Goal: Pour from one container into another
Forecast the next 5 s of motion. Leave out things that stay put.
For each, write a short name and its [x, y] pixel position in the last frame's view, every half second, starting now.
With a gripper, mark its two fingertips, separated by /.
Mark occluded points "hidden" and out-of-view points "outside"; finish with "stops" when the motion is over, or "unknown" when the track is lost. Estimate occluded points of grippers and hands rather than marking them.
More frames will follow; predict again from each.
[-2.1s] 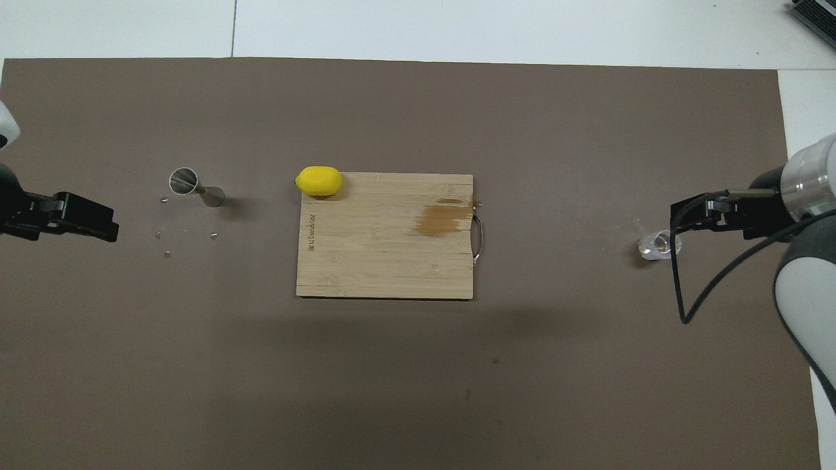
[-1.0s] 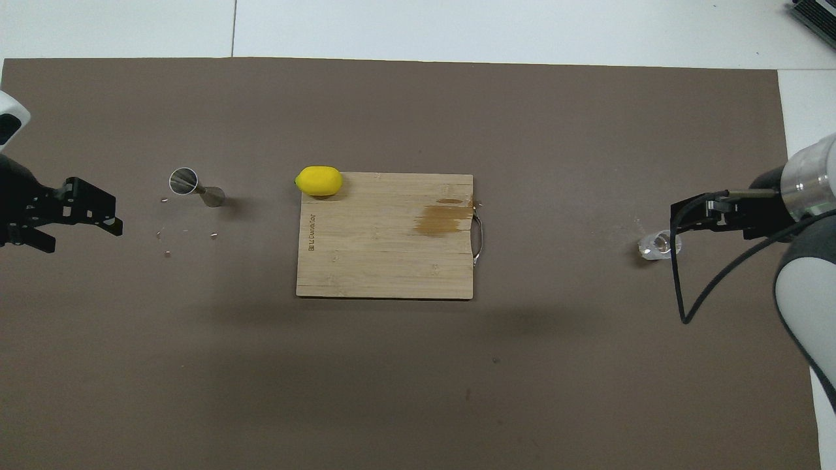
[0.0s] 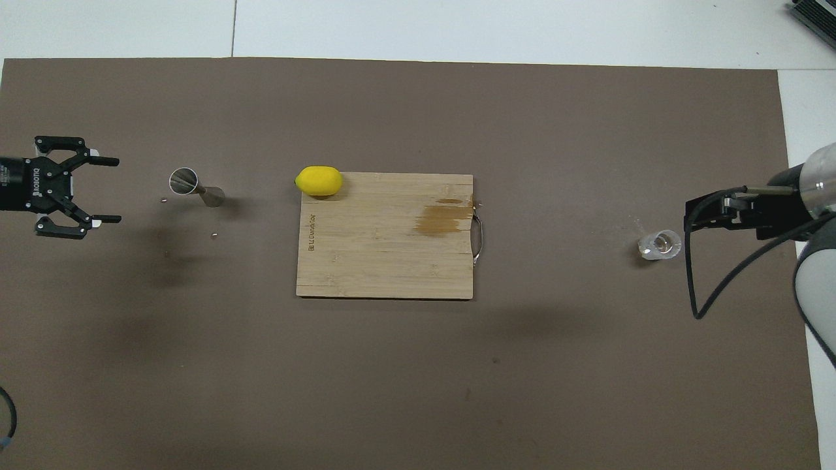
metal jigger: [195, 187] [195, 187] [195, 187] [195, 187] [195, 187] [195, 187] [197, 187] [218, 184] [277, 177] [384, 182] [429, 203]
robot's left gripper: [114, 163]/[116, 216] [137, 168]/[149, 214] [162, 164]/[177, 208] [172, 163]/[189, 207] [176, 162]/[193, 204] [178, 166]/[194, 202] [186, 171]/[195, 194] [206, 169]/[213, 195] [290, 152]/[299, 179] [390, 166]/[405, 190] [424, 190]/[440, 212]
robot's right gripper: [758, 231]/[689, 224] [776, 232]/[708, 219] [789, 248]/[741, 204] [775, 259]/[747, 207] [734, 244]/[724, 195] [710, 260]/[700, 214] [703, 270]/[694, 226] [691, 272]/[683, 229] [686, 277]/[677, 233] [675, 279]/[664, 236] [669, 277]/[659, 233]

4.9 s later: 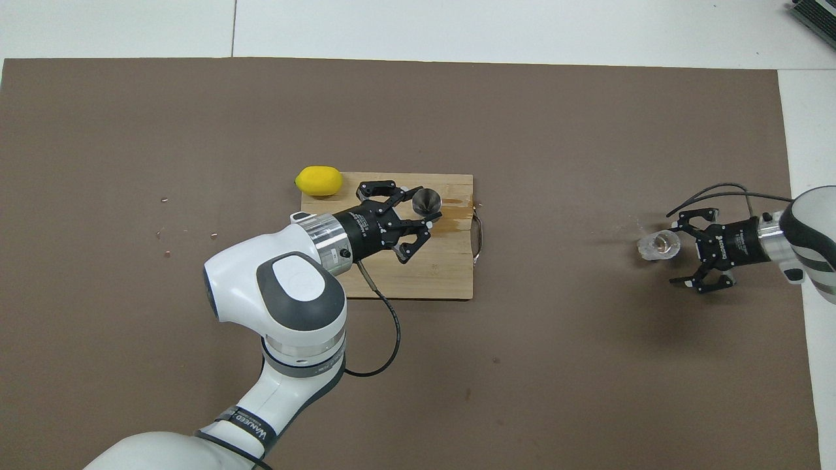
small clear glass: [660, 245] [660, 245] [660, 245] [660, 245] [660, 245] [660, 248] [656, 244] [644, 234] [604, 218] [563, 201] [529, 188]
robot's left gripper: [421, 189]/[436, 211] [430, 192]/[445, 214] [429, 194]/[446, 217] [430, 183]/[459, 226] [424, 179]/[442, 231] [368, 169]/[364, 225] [274, 143]/[249, 194] [159, 160]/[114, 192] [102, 192]/[40, 202] [131, 223]/[62, 223] [115, 228]/[43, 227]
robot's right gripper: [671, 278]/[660, 234] [669, 276]/[659, 233] [664, 273]/[651, 230] [664, 271]/[650, 229] [661, 270]/[648, 232] [656, 265]/[648, 237] [655, 260]/[649, 237] [635, 246]/[630, 222] [599, 233]/[595, 207] [558, 218]/[554, 191] [525, 206]/[524, 179]

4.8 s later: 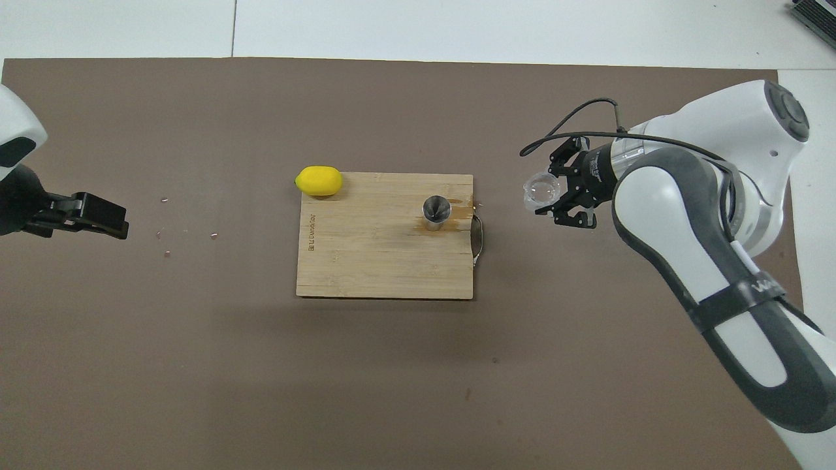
small clear glass: [542, 192] [508, 181] [472, 179] [470, 177] [468, 179] [464, 185] [460, 192] hidden hidden hidden [461, 193]
robot's right gripper: [539, 210]/[537, 183] [506, 200]/[505, 173] [478, 197]/[476, 170] [478, 195]/[474, 169] [483, 193]/[477, 167] [478, 194]/[470, 168] [475, 197]/[466, 171] [473, 202]/[462, 177] stops

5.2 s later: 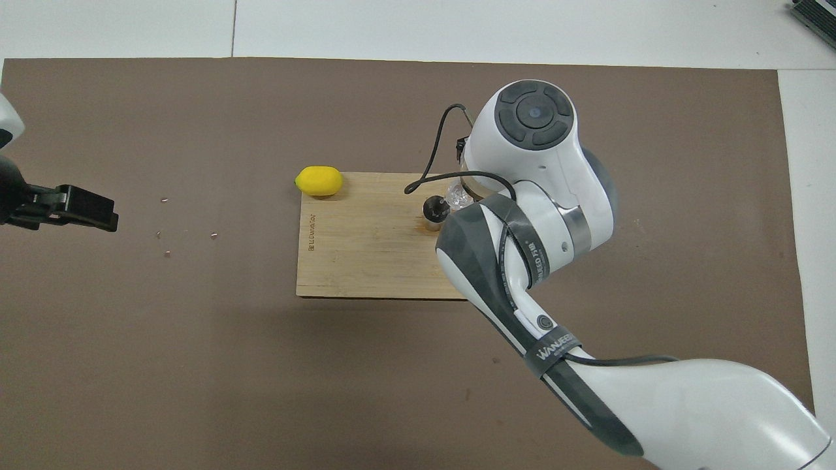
small clear glass: [461, 193] [492, 184] [556, 198] [608, 219] [628, 236] [631, 242] [631, 242] [631, 242] hidden [631, 242] [631, 242]
robot's right gripper: [478, 206]/[468, 180] [502, 200]/[494, 175] [558, 215]/[552, 191] [604, 233]/[600, 209] [623, 250]/[620, 226] [632, 262]/[628, 219] [652, 252]/[644, 204] [636, 259]/[598, 229] [638, 258]/[587, 244] [707, 247]/[643, 235] [757, 228]/[685, 214]

